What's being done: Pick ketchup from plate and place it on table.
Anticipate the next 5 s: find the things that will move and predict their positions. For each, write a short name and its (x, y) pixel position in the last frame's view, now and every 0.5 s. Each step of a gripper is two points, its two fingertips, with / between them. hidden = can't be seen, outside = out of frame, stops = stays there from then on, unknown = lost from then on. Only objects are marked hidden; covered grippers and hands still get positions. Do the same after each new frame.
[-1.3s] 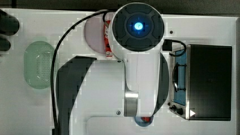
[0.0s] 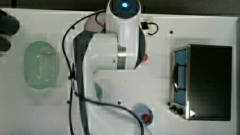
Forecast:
red ketchup bottle: (108, 39) (108, 39) (108, 39) hidden hidden hidden hidden hidden hidden (131, 70) hidden
gripper: (126, 53)/(108, 43) (123, 47)/(107, 43) (119, 36)/(103, 34) (117, 35)/(101, 34) (116, 41)/(103, 39) (113, 38)/(103, 37) (118, 36)/(107, 35) (120, 24)/(107, 21) (138, 49)/(124, 44) (136, 77)/(124, 73) (134, 85)/(120, 80)

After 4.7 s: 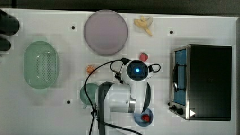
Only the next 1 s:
gripper: (133, 83)/(123, 79) (134, 84)/(120, 79) (138, 78)/(122, 70)

